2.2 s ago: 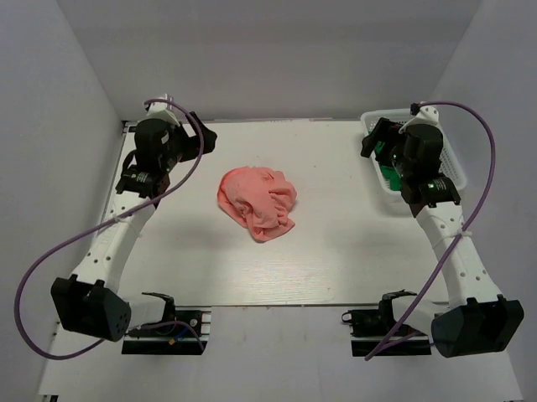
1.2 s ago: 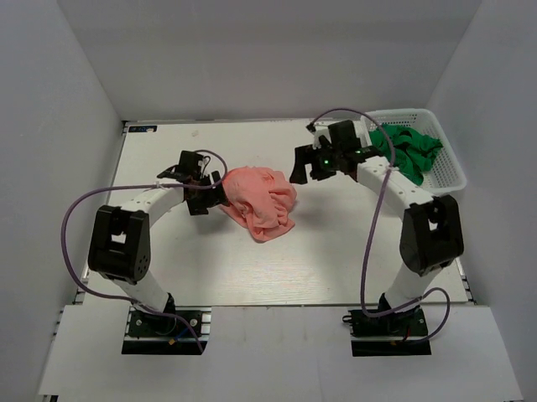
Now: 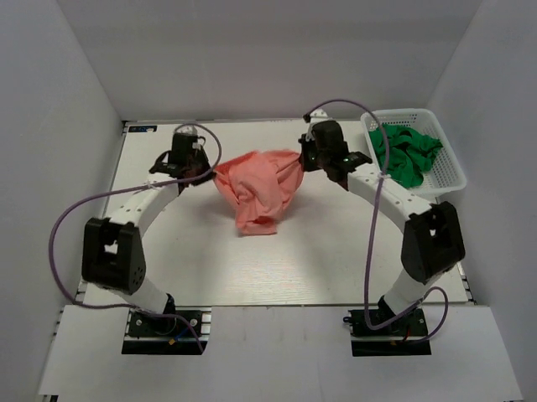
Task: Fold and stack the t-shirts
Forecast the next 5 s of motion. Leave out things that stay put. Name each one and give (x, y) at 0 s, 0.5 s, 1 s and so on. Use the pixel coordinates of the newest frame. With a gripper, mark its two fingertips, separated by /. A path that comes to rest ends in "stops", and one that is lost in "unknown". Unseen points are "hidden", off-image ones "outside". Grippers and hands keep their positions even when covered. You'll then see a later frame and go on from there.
salmon pink t-shirt: (258, 188) (270, 161) (277, 157) (276, 171) (269, 194) (265, 187) stops
robot's left gripper: (213, 174)/(213, 174) (173, 120)/(173, 120) (129, 110)/(129, 110) (96, 124)/(96, 124) (160, 147)/(160, 147) (178, 163)/(178, 163) (170, 154)/(190, 141) (196, 168)/(222, 160) (248, 217)/(270, 222) (254, 222)/(261, 223) (257, 214)/(257, 214)
robot's right gripper: (301, 158)/(301, 158) (352, 115)/(352, 115) (406, 106)/(406, 106) (418, 122)/(418, 122) (347, 141)/(347, 141) (326, 146)/(326, 146) (305, 126)/(327, 126) (313, 142)/(339, 144) (336, 165)/(362, 173) (340, 170)/(366, 179) (335, 191)/(359, 195)

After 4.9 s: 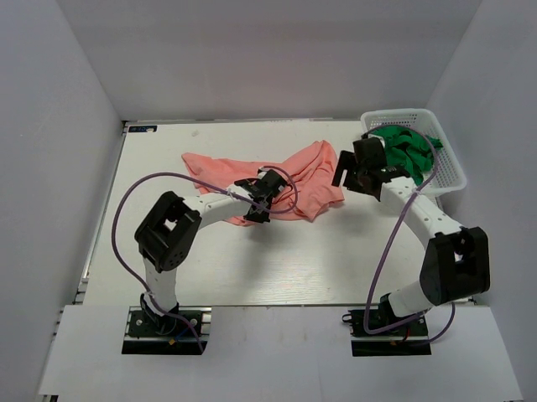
salmon pink t-shirt: (267, 187) (267, 187) (275, 184) (287, 167) (291, 149) (300, 170) (297, 200) (285, 189) (280, 183) stops
robot's left gripper: (256, 218)/(256, 218) (256, 211)/(256, 211) (248, 189)/(248, 189) (203, 119)/(203, 119) (128, 102)/(128, 102) (110, 104)/(110, 104) (174, 121)/(174, 121) (180, 136)/(180, 136) (186, 123)/(186, 123) (183, 135)/(207, 128) (218, 150)/(241, 142)
robot's right gripper: (336, 181)/(360, 187) (331, 198)/(349, 197) (347, 180)/(347, 180) (399, 108)/(399, 108) (464, 87)/(464, 87) (500, 98)/(500, 98) (412, 105)/(412, 105) (372, 122)/(372, 122) (353, 100)/(353, 100) (329, 113)/(351, 106) (316, 130)/(341, 125)

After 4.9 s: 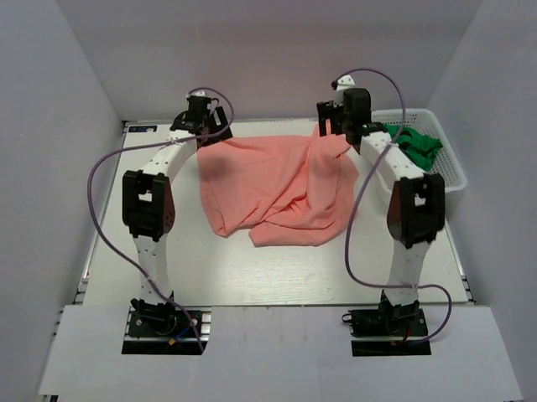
salmon pink t-shirt: (278, 185) (278, 185) (274, 213) stops
robot's left gripper: (205, 143)/(229, 135) (241, 194)/(264, 187) (222, 240)/(247, 232) (199, 214)/(224, 202) (192, 209)/(213, 196) (198, 206)/(213, 195) (205, 198)/(205, 198) (197, 206)/(203, 202) (195, 206)/(202, 201) (200, 201)/(200, 201) (199, 198)/(200, 198)
robot's right gripper: (321, 124)/(345, 119) (309, 191)/(330, 192) (309, 244)/(330, 243) (305, 202)/(328, 202) (306, 192)/(327, 194) stops

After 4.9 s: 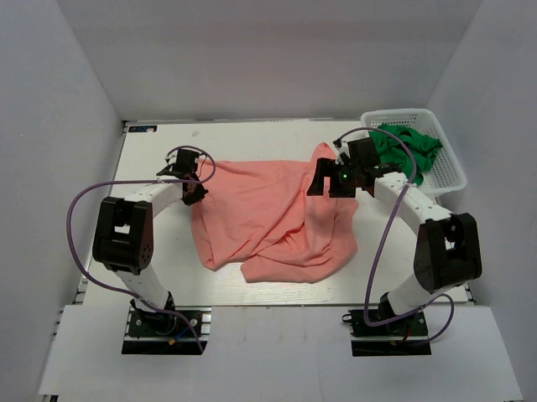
robot's left gripper: (199, 199)/(199, 198) (201, 202)/(205, 200) (195, 206)/(213, 197) (200, 203)/(218, 194) (207, 199)/(224, 190) (202, 210)/(218, 202) (207, 211)/(223, 203) (204, 207)/(210, 204) (201, 206)/(205, 203) (208, 201)/(208, 200) (199, 193)/(200, 193)
robot's right gripper: (308, 193)/(329, 194) (308, 193)/(329, 194) (308, 193)/(329, 194) (308, 193)/(329, 195) (307, 194)/(328, 196) (307, 194)/(328, 196) (307, 194)/(328, 196) (307, 195)/(328, 196) (307, 195)/(328, 197) (307, 195)/(328, 197) (312, 182)/(334, 184)

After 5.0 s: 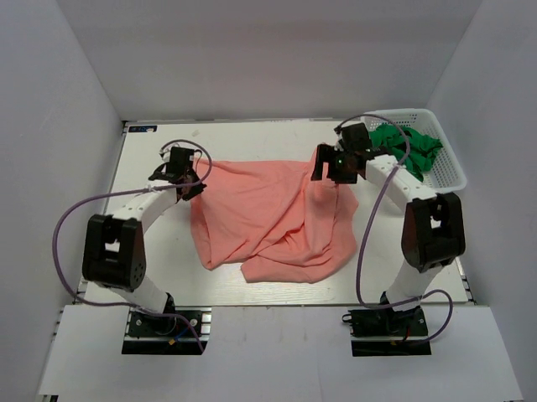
salmon pink t-shirt: (274, 216) (274, 215) (274, 215) (274, 215) (274, 215) (274, 204) (277, 163) (292, 167) (290, 196) (285, 227) (280, 232)
robot's left gripper: (198, 191)/(199, 190) (194, 175)/(194, 175) (192, 167)/(193, 167) (192, 165)/(193, 165) (192, 162)/(192, 162) (183, 145)/(184, 145) (145, 115)/(146, 115) (122, 117)/(123, 117) (82, 148)/(83, 149) (103, 150)/(104, 150) (149, 152)/(150, 151)
robot's right gripper: (313, 178)/(335, 181) (321, 148)/(338, 149) (317, 147)/(329, 147) (316, 141)/(326, 142) (322, 142)/(322, 142) (346, 109)/(346, 109) (401, 83)/(401, 83) (456, 74)/(456, 74) outside (483, 112)/(483, 112) (385, 112)/(385, 112)

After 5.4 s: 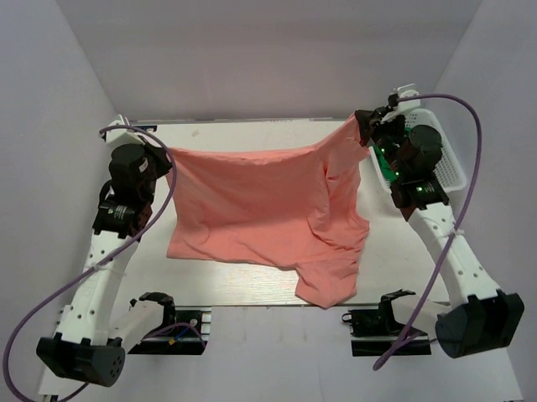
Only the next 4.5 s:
salmon pink t-shirt: (275, 212) (275, 207) (273, 205) (271, 208) (267, 211) (262, 213) (259, 214) (255, 215) stops
robot's left gripper: (161, 149)/(162, 148) (173, 136)/(174, 136) (183, 128)/(185, 126) (180, 149)/(202, 136) (197, 191)/(219, 179) (179, 224)/(200, 208) (162, 219)/(183, 202) (176, 182)/(197, 167) (177, 188)/(198, 174) (175, 188)/(195, 174)
robot's right gripper: (358, 109)/(358, 109) (343, 92)/(343, 92) (319, 90)/(320, 90) (303, 116)/(323, 109) (316, 176)/(338, 174) (306, 217)/(327, 215) (284, 224)/(304, 220) (285, 168)/(308, 168) (304, 168)/(326, 171) (315, 170)/(336, 176)

